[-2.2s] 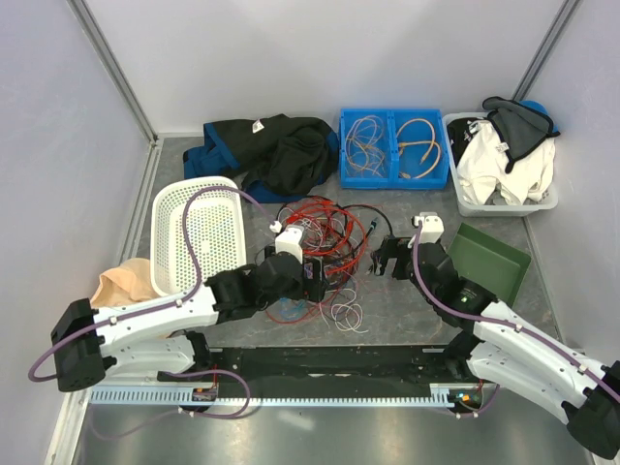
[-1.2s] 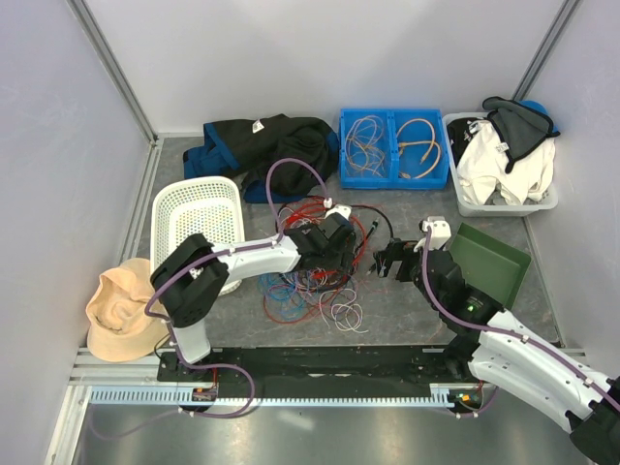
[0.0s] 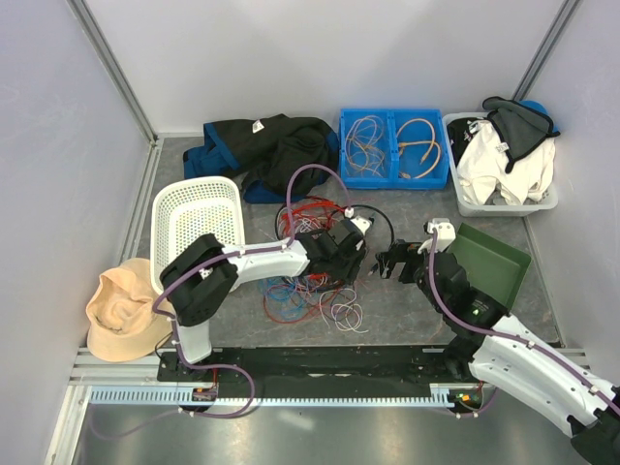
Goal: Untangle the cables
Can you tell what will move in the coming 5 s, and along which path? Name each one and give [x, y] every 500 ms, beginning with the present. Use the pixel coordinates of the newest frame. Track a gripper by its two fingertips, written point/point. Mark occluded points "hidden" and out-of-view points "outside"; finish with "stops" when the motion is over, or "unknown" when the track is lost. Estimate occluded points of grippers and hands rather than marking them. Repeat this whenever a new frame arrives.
thick red cable: [325, 235] [325, 235] [325, 235] [325, 237] [331, 232] [339, 227] [338, 231] [337, 230] [344, 219] [358, 210] [363, 219]
robot's left gripper: [338, 268]/[354, 277] [345, 265]/[345, 265] [342, 248]/[362, 261] [335, 262]/[350, 273] [343, 258]/[343, 258] [356, 236]/[356, 236] [348, 254]/[348, 254] [348, 254]/[348, 254] [319, 231]/[346, 253] [300, 208]/[329, 212] [360, 210]/[371, 202]
robot's right gripper: [378, 254]/[407, 253] [379, 255]/[409, 254] [380, 255]/[409, 254] [380, 255]/[410, 255] [381, 257]/[410, 256] [380, 244]/[409, 245] [355, 212]/[380, 219] [348, 212]/[362, 219] [360, 212]/[360, 212] [384, 204]/[384, 204] [384, 215]/[384, 215]

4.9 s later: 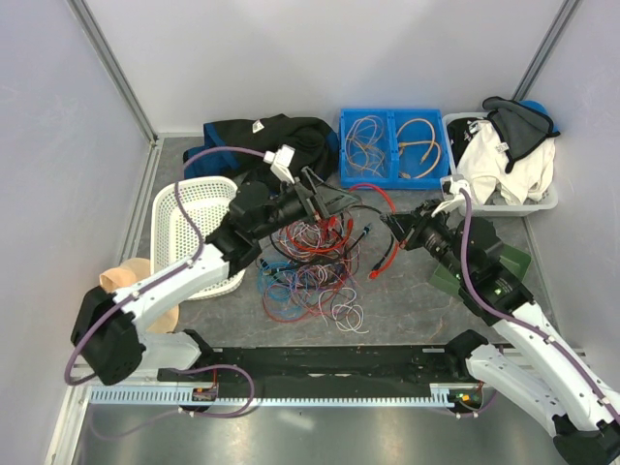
thick red cable: [362, 219] [365, 221] [363, 217] [349, 202] [289, 219] [228, 238] [203, 248] [206, 251] stops
thick red cable: [319, 228] [319, 228] [319, 228] [319, 228] [319, 228] [319, 228] [319, 228] [319, 228] [319, 227] [325, 225] [340, 221]
robot's left gripper: [348, 204]/[360, 198] [376, 209]/[384, 200] [383, 189]/[384, 189] [375, 186]/[375, 186] [319, 168]/[319, 168] [221, 196]/[221, 196] [201, 210]/[233, 198] [291, 229]/[320, 231] [305, 251]/[326, 244] [308, 248]/[323, 234] [318, 235]/[318, 235]
robot's right gripper: [384, 214]/[384, 214] [383, 218]/[383, 218] [384, 221]/[384, 221] [380, 232]/[405, 226] [402, 234]/[428, 230] [389, 246]/[413, 243] [387, 246]/[410, 243] [380, 247]/[403, 246] [382, 252]/[406, 250] [384, 254]/[409, 252] [385, 254]/[410, 253]

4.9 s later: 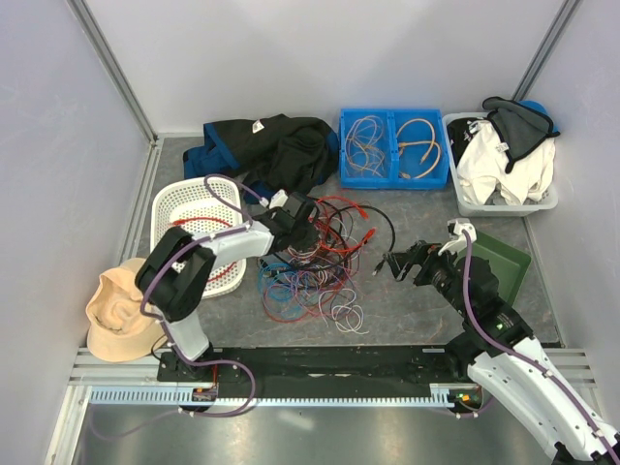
thick red cable: [339, 224] [346, 204] [348, 219] [350, 234] [354, 239] [367, 231] [368, 232] [367, 215] [348, 192] [329, 192] [325, 196]
robot's left gripper: [317, 239]/[317, 239] [317, 211]/[317, 211] [324, 231]/[324, 231] [332, 237]/[332, 237] [328, 237]/[331, 237] [284, 219]/[319, 223] [332, 221]/[354, 239] [351, 228]/[351, 228] [339, 172]/[339, 172] [305, 194]/[305, 194] [303, 195]/[303, 195]
robot's right gripper: [385, 254]/[410, 253] [387, 242]/[412, 240] [357, 215]/[375, 217] [339, 207]/[350, 215] [347, 206]/[347, 206] [360, 205]/[360, 205] [358, 209]/[358, 209] [355, 213]/[373, 214] [388, 223]/[412, 221] [379, 241]/[404, 240] [337, 261]/[359, 253]

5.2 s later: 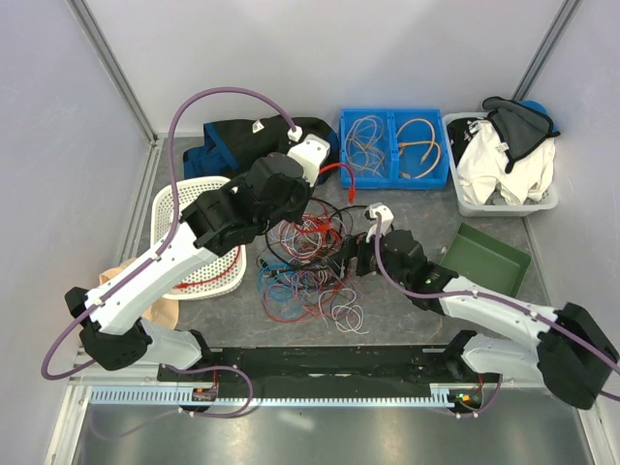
thick red cable: [325, 197] [325, 202] [281, 197] [236, 188] [213, 196] [215, 216] [220, 223] [227, 227] stops
thin red wire: [322, 243] [322, 243] [329, 245] [338, 246] [347, 248] [347, 248] [348, 249] [350, 250] [352, 250] [355, 247] [338, 229]
robot's left gripper: [305, 196]/[305, 196] [302, 201]/[302, 201] [284, 204]/[284, 204] [203, 188]/[203, 188] [184, 199]/[184, 199] [174, 232]/[209, 226] [237, 203]/[273, 201] [316, 236]/[346, 245] [353, 219]/[377, 236] [376, 219]/[376, 219] [336, 156]/[336, 156]
robot's right gripper: [325, 259]/[348, 250] [326, 237]/[326, 237] [369, 207]/[369, 207] [389, 242]/[389, 242] [392, 254]/[392, 254] [392, 254]/[392, 254] [384, 256]/[384, 256] [380, 254]/[380, 254] [383, 243]/[383, 243] [387, 242]/[387, 242] [374, 228]/[387, 226]

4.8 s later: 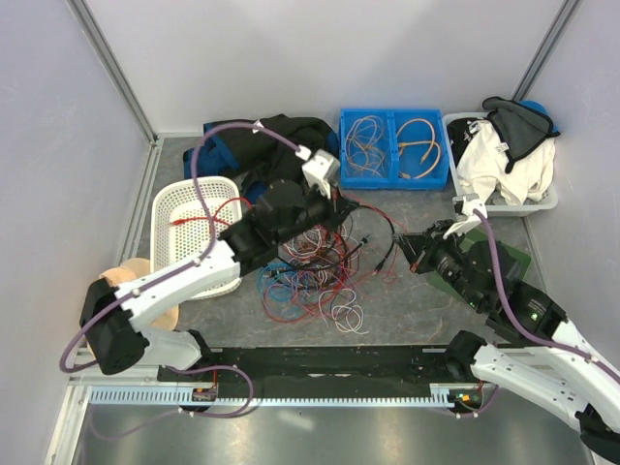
thin red wire: [351, 242] [324, 212] [320, 201] [319, 197] [319, 195] [328, 191] [336, 175] [368, 177] [383, 179] [399, 178] [405, 176]
robot's left gripper: [357, 201]/[357, 201] [307, 149]/[307, 149] [312, 142]/[312, 142] [320, 131]/[320, 131] [321, 125]/[321, 125] [326, 134]/[326, 134] [278, 164]/[315, 176] [266, 212]/[297, 221] [303, 213]/[330, 226] [341, 236]/[342, 236] [298, 238]/[298, 238]
robot's right gripper: [394, 235]/[394, 235] [360, 218]/[366, 217] [330, 226]/[353, 213] [317, 237]/[336, 219] [317, 240]/[336, 220] [309, 214]/[309, 214] [340, 173]/[340, 173] [365, 137]/[365, 137] [373, 148]/[373, 148] [387, 146]/[387, 146] [432, 140]/[432, 140]

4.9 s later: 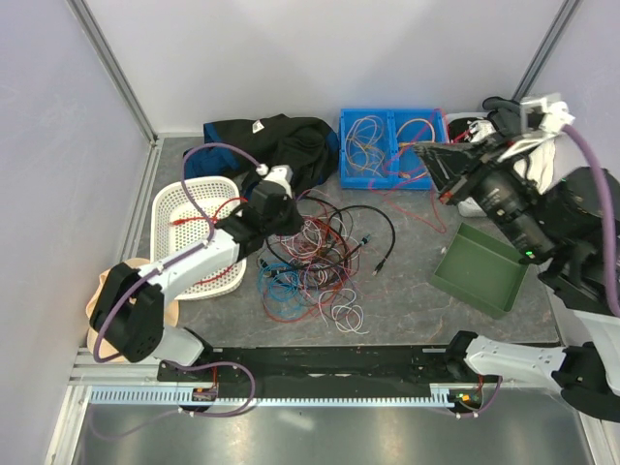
thin red wire: [412, 176] [387, 176] [345, 175] [324, 183] [352, 214] [372, 236] [370, 248] [376, 252] [388, 252] [393, 251] [395, 252]
robot's left gripper: [304, 222]/[304, 222] [312, 254]/[312, 254] [278, 234]/[278, 234] [213, 188]/[213, 188] [185, 108]/[185, 108] [120, 55]/[120, 55] [53, 19]/[53, 19] [31, 5]/[31, 5] [130, 34]/[130, 34] [160, 84]/[160, 84] [197, 205]/[202, 203]
robot's right gripper: [417, 143]/[417, 143] [386, 146]/[386, 146] [343, 145]/[343, 145] [302, 145]/[302, 145] [351, 185]/[351, 185] [363, 215]/[363, 215] [365, 234]/[365, 234] [370, 236]/[370, 236] [381, 237]/[381, 237] [388, 237]/[388, 237] [391, 238]/[391, 238]

